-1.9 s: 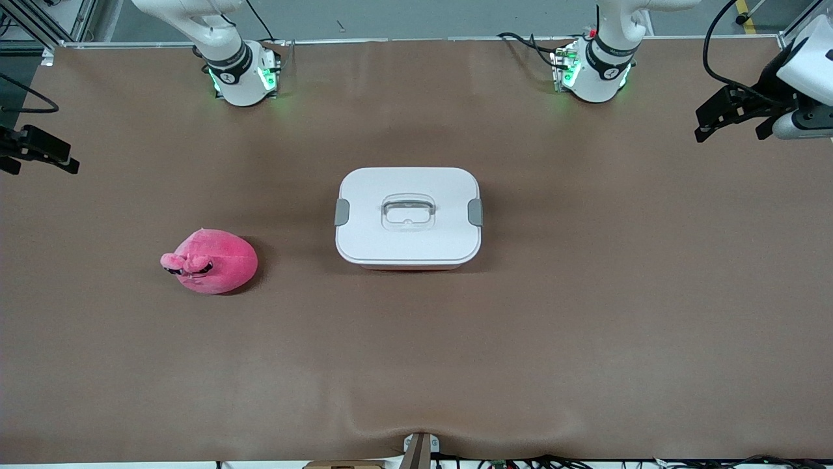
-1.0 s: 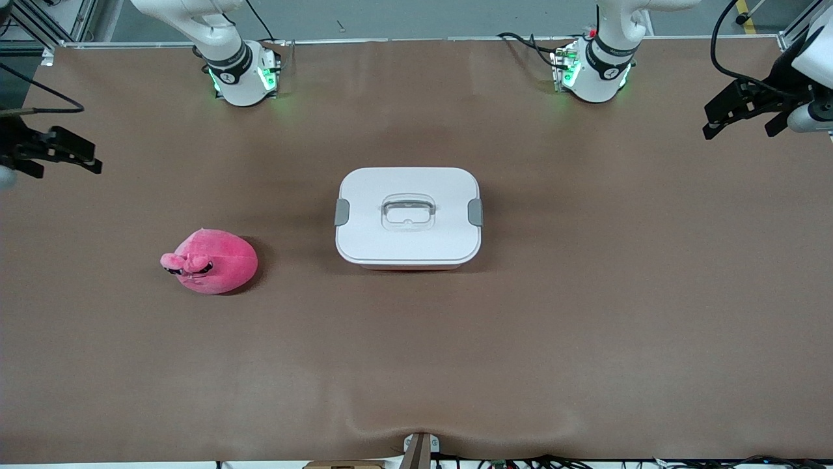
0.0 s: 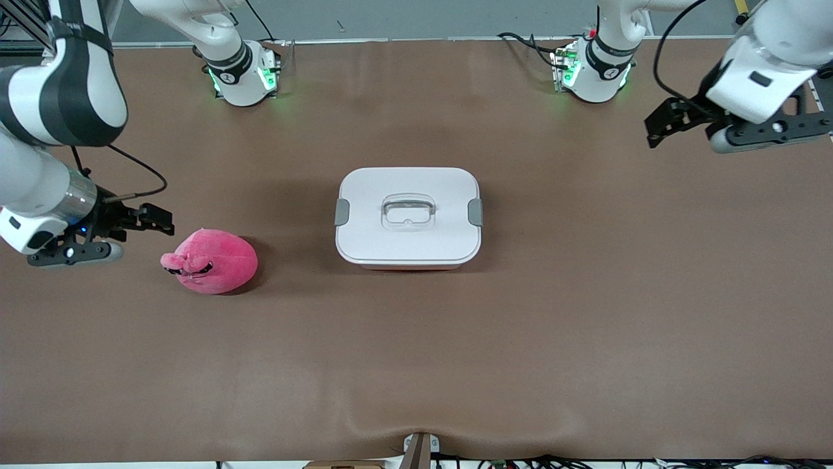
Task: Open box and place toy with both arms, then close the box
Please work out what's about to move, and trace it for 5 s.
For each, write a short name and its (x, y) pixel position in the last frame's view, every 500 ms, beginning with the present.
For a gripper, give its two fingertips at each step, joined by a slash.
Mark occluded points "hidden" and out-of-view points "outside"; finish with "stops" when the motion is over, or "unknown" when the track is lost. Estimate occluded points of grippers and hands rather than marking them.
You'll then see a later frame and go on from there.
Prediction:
robot's left gripper: (652, 143)/(706, 136) (588, 158)/(636, 144) (515, 178)/(553, 155) (460, 184)/(484, 152) (436, 196)/(445, 161) (426, 204)/(423, 170) (419, 208)/(419, 176) (414, 217)/(415, 190) (405, 214)/(407, 193) (404, 213)/(405, 198) (404, 208)/(405, 206)
robot's right gripper: (126, 239)/(171, 233) (152, 261)/(194, 254) (164, 262)/(200, 257) (179, 265)/(207, 260) (176, 268)/(204, 263) (182, 273)/(207, 269) (182, 269)/(207, 265) (185, 266)/(205, 263) (192, 264)/(193, 263) (178, 260)/(179, 260) (163, 247)/(165, 247)

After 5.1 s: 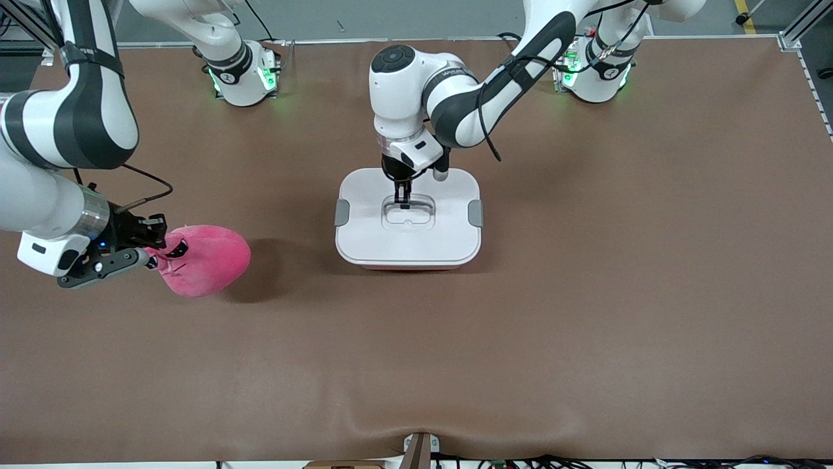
pink plush toy: (202, 261) (189, 247) (206, 242) (230, 234) (290, 214) (342, 198) (353, 201) (364, 203) (367, 209) (367, 216) (378, 220)
white box lid with handle: (409, 215) (409, 216) (414, 212) (426, 207) (472, 198) (516, 188) (549, 173) (581, 158) (586, 150) (583, 144) (581, 141)
robot's left gripper: (404, 208)/(405, 206) (404, 209)/(404, 207) (404, 206)/(404, 204) (417, 197)/(417, 195) (466, 192)/(466, 189) (521, 181)/(522, 178) (575, 167)/(576, 164) (601, 158)/(602, 155) (599, 150)/(600, 147) (598, 144)/(600, 141) (594, 142)/(595, 140)
robot's right gripper: (161, 246)/(162, 246) (157, 234)/(158, 234) (168, 233)/(169, 232) (198, 215)/(199, 214) (281, 170)/(282, 169) (330, 163)/(330, 162) (343, 165)/(343, 164) (357, 174)/(357, 172) (360, 181)/(360, 180) (363, 190)/(363, 189) (361, 191)/(360, 190)

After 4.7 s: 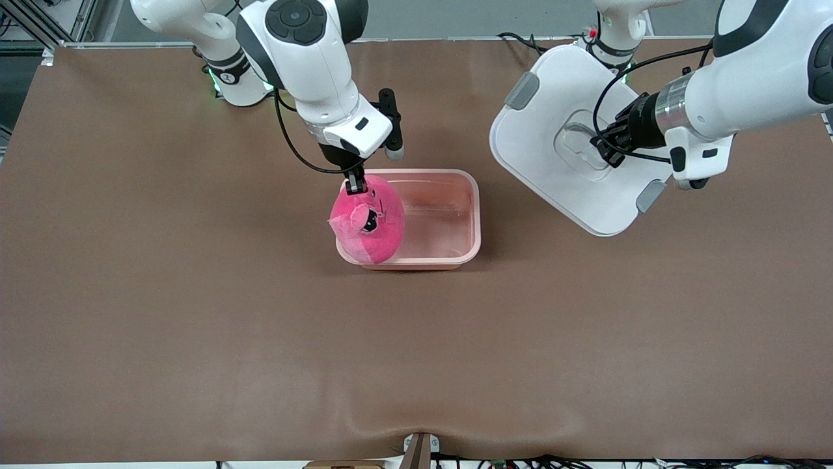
pink plush toy: (367, 220) (389, 221) (411, 221) (412, 220) (410, 220) (410, 220) (410, 220) (410, 220) hidden hidden hidden
white box lid with handle: (582, 141) (581, 141) (581, 141) (581, 141) (557, 144) (518, 151) (476, 169) (450, 192) (435, 206) (424, 213) (416, 216)
robot's left gripper: (595, 143)/(596, 140) (594, 142)/(595, 140) (593, 142)/(595, 140) (593, 142)/(595, 140) (574, 142)/(575, 139) (527, 153)/(528, 150) (481, 169)/(481, 166) (455, 191)/(455, 188) (435, 200)/(435, 197) (422, 205)/(421, 203) (412, 209)/(412, 207)
robot's right gripper: (362, 190)/(362, 189) (359, 191)/(359, 190) (357, 202)/(353, 180) (341, 217)/(335, 177) (267, 210)/(279, 166) (175, 204)/(205, 162) (69, 188)/(117, 156) (2, 160)/(58, 148) outside/(50, 146) stops

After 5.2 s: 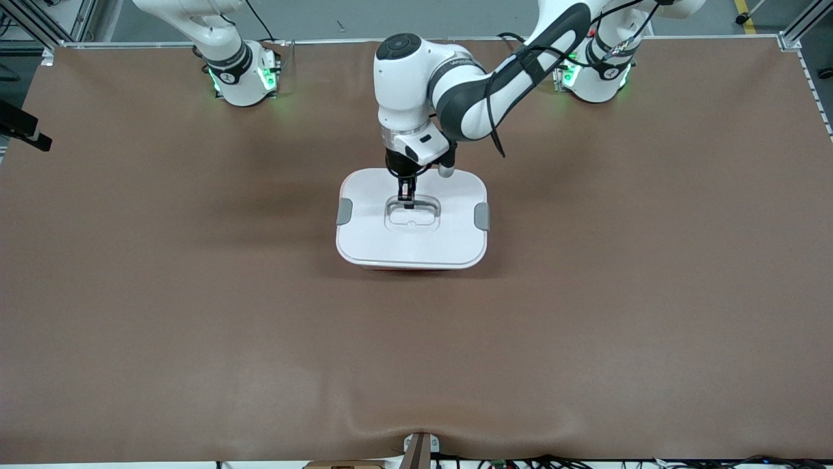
robot's left gripper: (408, 208)/(409, 206) (405, 206)/(406, 204) (405, 207)/(405, 205) (404, 211)/(404, 209) (404, 212)/(404, 210) (403, 211)/(403, 209) (403, 207)/(404, 205) (404, 207)/(404, 205) (405, 207)/(405, 205) (408, 212)/(409, 206) (413, 209)/(414, 181)
robot's right gripper: outside/(48, 150) outside/(51, 150) outside/(49, 150) outside/(47, 152) (0, 154)/(57, 155) (6, 159)/(63, 159) (16, 161)/(74, 159) (17, 162)/(72, 160) (13, 163)/(67, 162) (4, 160)/(58, 160) (4, 159)/(59, 160)

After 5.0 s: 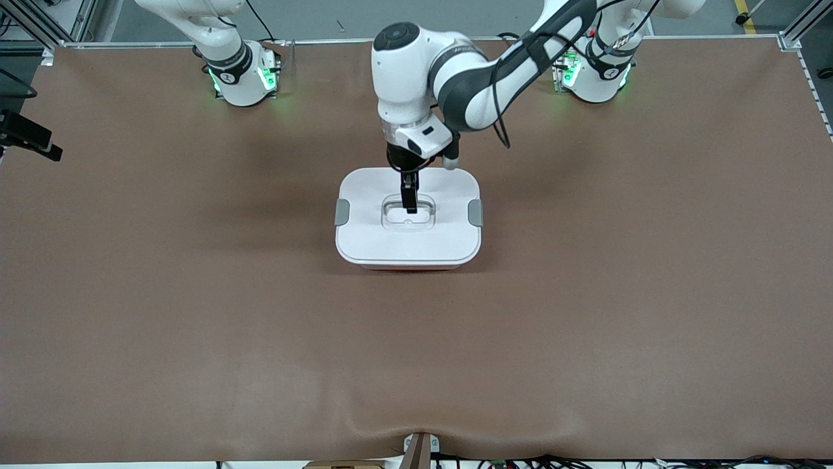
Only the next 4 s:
robot's left gripper: (412, 212)/(413, 185) (444, 188)/(443, 154) (524, 190)/(535, 149) (590, 170)/(622, 135) (659, 168)/(707, 149) (686, 158)/(739, 149) (688, 138)/(744, 131) (685, 125)/(741, 124) (694, 128)/(752, 128)

